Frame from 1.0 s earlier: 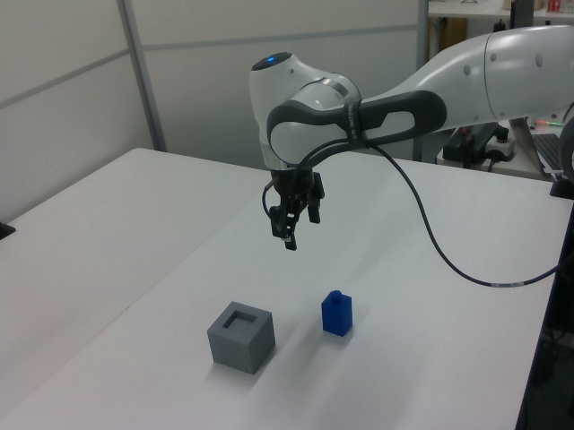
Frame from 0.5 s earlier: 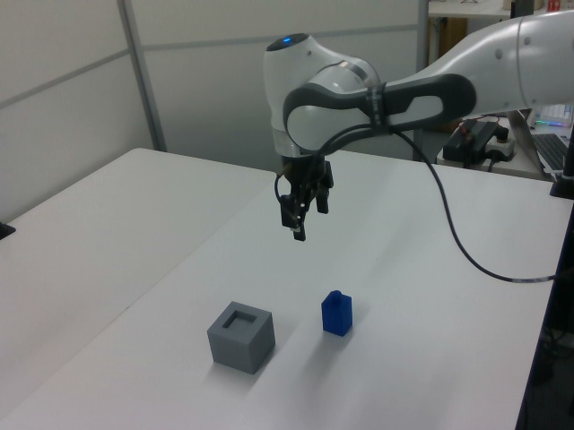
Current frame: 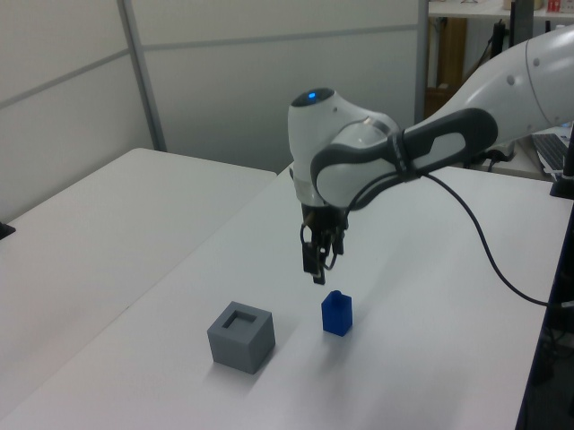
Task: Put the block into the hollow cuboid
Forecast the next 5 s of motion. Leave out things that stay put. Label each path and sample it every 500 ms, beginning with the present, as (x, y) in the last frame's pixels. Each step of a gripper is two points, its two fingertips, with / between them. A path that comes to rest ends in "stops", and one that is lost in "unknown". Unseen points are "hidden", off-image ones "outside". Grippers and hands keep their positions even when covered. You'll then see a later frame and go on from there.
blue block: (336, 314) (336, 314) (336, 312) (301, 277) (257, 260) (236, 283) (238, 298) (243, 305) stops
gripper: (337, 254)/(320, 282) (348, 284)/(333, 313) (347, 299)/(339, 316) (314, 266)/(303, 280) (269, 244)/(254, 255) (246, 269)/(231, 282) (253, 289)/(238, 303) (258, 295)/(243, 309) stops

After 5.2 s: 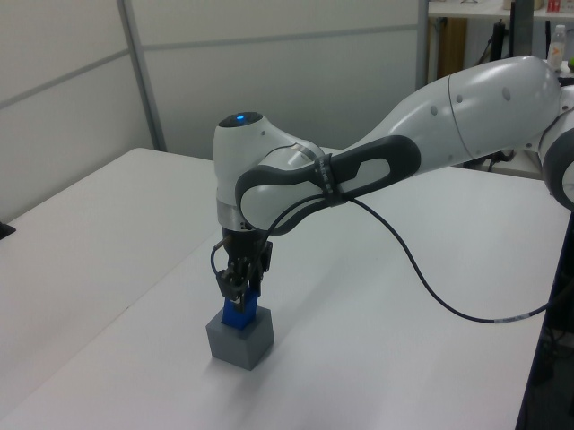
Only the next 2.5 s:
gripper: (254, 296)/(239, 310) (255, 281)/(230, 302) (292, 231)/(268, 257) (301, 219)/(277, 244) (300, 226)/(277, 252) (305, 224)/(282, 250)

